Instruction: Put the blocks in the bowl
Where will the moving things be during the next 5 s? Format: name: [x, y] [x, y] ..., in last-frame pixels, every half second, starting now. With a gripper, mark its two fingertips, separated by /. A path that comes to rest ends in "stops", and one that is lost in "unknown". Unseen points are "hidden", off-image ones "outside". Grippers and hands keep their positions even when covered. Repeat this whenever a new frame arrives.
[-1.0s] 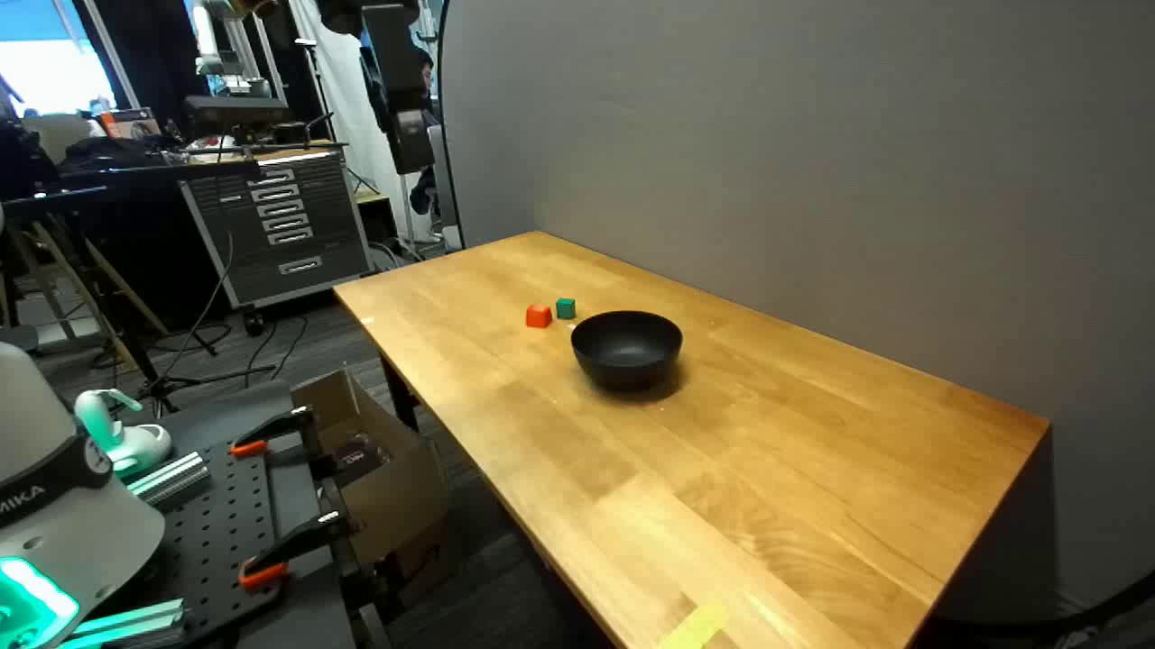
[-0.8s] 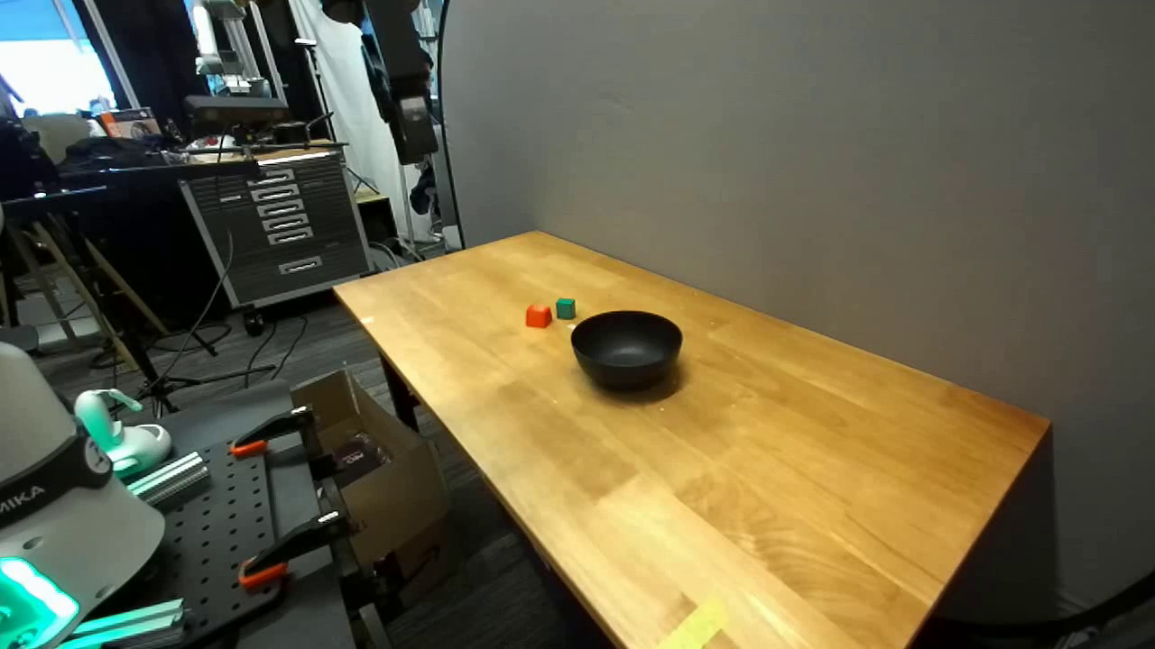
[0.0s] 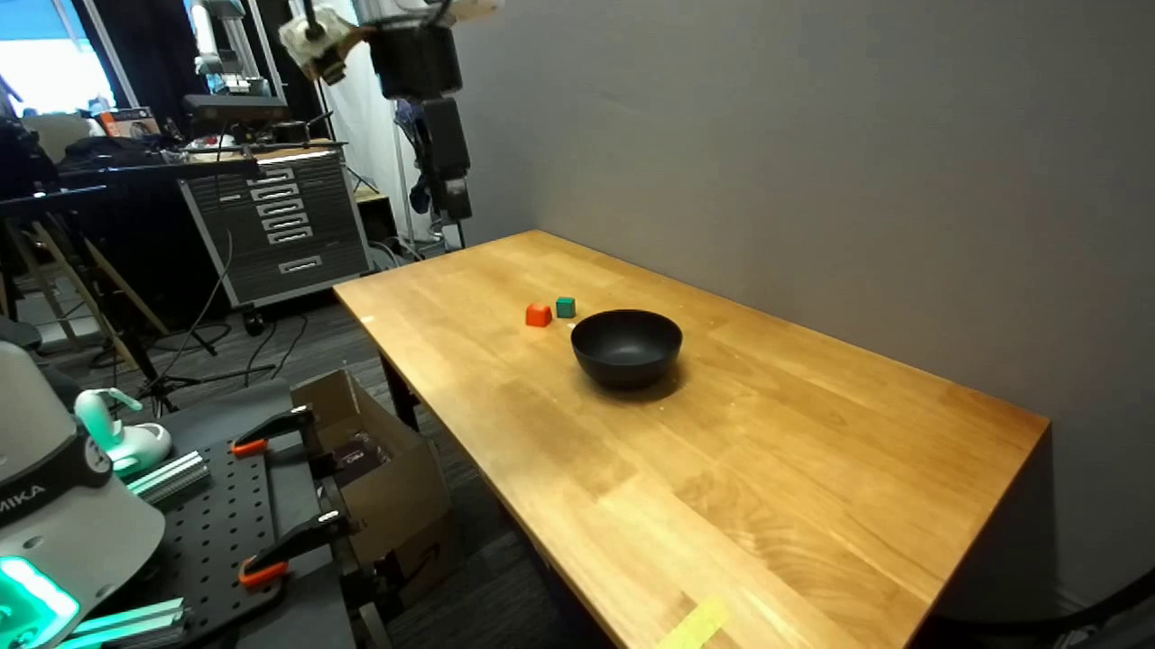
red block: [538, 315] [538, 315] [538, 315] [538, 315] [535, 315] [544, 319] [585, 335] [625, 352] [635, 357] stops
gripper: [461, 217]/[445, 209] [500, 270]/[472, 257] [516, 297]/[484, 285] [535, 307]/[499, 299] [544, 314]/[508, 306] [544, 317]/[526, 314] [594, 286]/[577, 288] [600, 274]/[578, 279] [575, 268]/[548, 269] [553, 273]/[524, 266] [558, 295]/[524, 287]

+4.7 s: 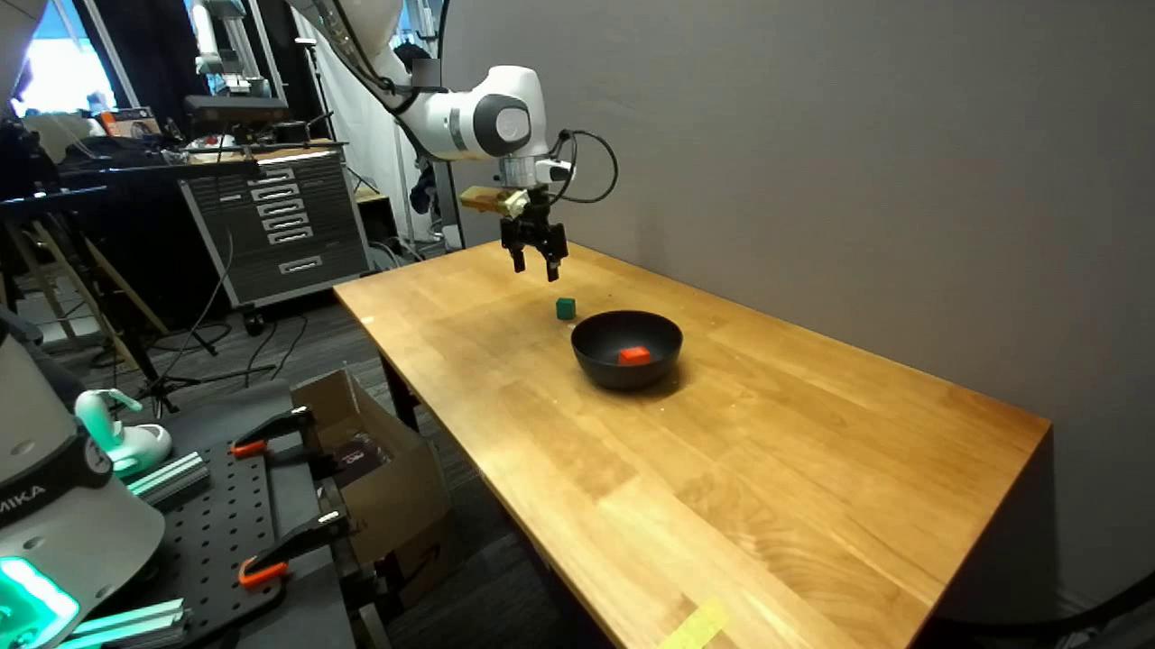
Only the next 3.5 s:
green block: [565, 308] [565, 308] [577, 304] [594, 299] [610, 308] [603, 355] [610, 364] [610, 364]
gripper: [553, 279]/[522, 271] [564, 300]/[529, 293] [579, 308]/[546, 304] [593, 310]/[577, 309] [630, 282]/[615, 283] [610, 290]/[582, 289] [556, 270]/[529, 266] [523, 266]/[499, 262]

